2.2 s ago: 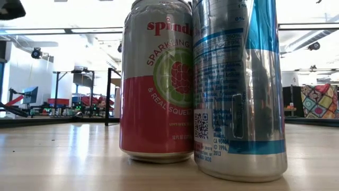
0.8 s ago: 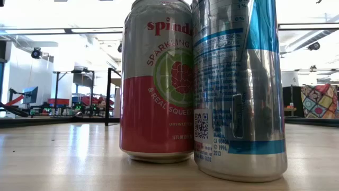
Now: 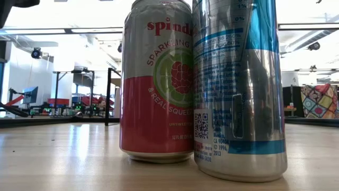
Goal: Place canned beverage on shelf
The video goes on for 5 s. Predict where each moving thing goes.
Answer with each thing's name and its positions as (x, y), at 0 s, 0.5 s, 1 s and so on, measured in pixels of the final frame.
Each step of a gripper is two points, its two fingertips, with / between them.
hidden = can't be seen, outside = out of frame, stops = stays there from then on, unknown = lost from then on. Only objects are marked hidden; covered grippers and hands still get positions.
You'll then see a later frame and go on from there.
slim white can with red stripe: hidden hidden hidden hidden (14, 71) (51, 79) (89, 85) (91, 88) (135, 85) (137, 87) (139, 88)
robot's left gripper: outside (11, 18)/outside outside outside (18, 44)/outside (75, 54)/(83, 36) (98, 59)/(112, 40) (118, 60)/(133, 47) (121, 51)/(137, 41) (127, 44)/(141, 33) (130, 49)/(142, 43)
robot's right gripper: (194, 40)/(202, 57) (187, 33)/(194, 49) (187, 30)/(195, 48) (187, 29)/(195, 47) (186, 29)/(195, 48) (177, 15)/(186, 38) (170, 24)/(179, 44) (137, 35)/(150, 63) (132, 40)/(147, 64) (126, 32)/(137, 52) (141, 63)/(151, 74)

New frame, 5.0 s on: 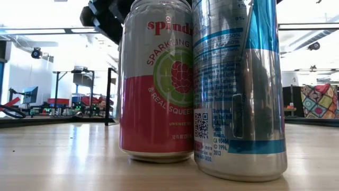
slim white can with red stripe: (139, 89) (135, 89) (134, 89) (131, 89) (128, 89) hidden hidden hidden hidden hidden hidden
robot's left gripper: (130, 50)/(143, 44) (127, 44)/(145, 33) (110, 37)/(123, 19) (96, 29)/(107, 11) (94, 27)/(104, 9) (90, 8)/outside outside outside outside outside outside
robot's right gripper: (142, 65)/(152, 76) (147, 64)/(156, 75) (141, 34)/(150, 51) (122, 51)/(133, 66) (106, 60)/(119, 71) (116, 5)/(121, 27) outside outside outside outside outside

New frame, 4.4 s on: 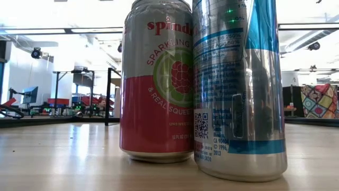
slim white can with red stripe: hidden hidden hidden (135, 2) (131, 8) (128, 5) (126, 3) (126, 1) hidden hidden hidden
robot's left gripper: outside outside outside (132, 17)/(139, 5) (129, 24)/(137, 16) (128, 21)/(134, 11) (128, 19)/(133, 7) (120, 1)/outside outside outside outside

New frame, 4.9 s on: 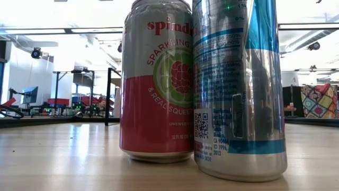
slim white can with red stripe: hidden hidden hidden (126, 0) (125, 0) (124, 0) (124, 0) (131, 1) (135, 13) (135, 55) hidden
robot's left gripper: outside outside (128, 6)/outside (130, 8)/outside outside outside outside outside (126, 18)/(126, 11) (126, 46)/(124, 42) (128, 51)/(127, 48)

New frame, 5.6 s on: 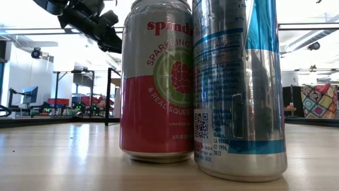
robot's left gripper: (129, 52)/(129, 49) (129, 54)/(128, 50) (128, 56)/(129, 52) (124, 56)/(125, 52) (113, 51)/(113, 46) (98, 42)/(99, 31) (88, 64)/(93, 54) (89, 54)/(90, 41) (93, 52)/(93, 39) (94, 53)/(95, 40) (92, 49)/(93, 35)
robot's right gripper: outside outside outside outside outside/(156, 11) outside/(159, 9) (161, 11)/(179, 36) (250, 32)/(277, 44) (329, 17)/outside outside outside

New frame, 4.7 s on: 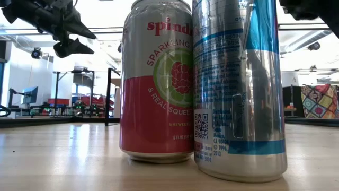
pink and white can: hidden hidden hidden (268, 29) (179, 3) (147, 0) (144, 0) hidden hidden hidden hidden
robot's left gripper: (93, 52)/(94, 38) (91, 47)/(92, 32) (87, 39)/(87, 23) (82, 13)/outside outside outside outside outside outside outside outside
robot's right gripper: outside outside outside outside/(274, 6) outside outside outside outside outside outside outside

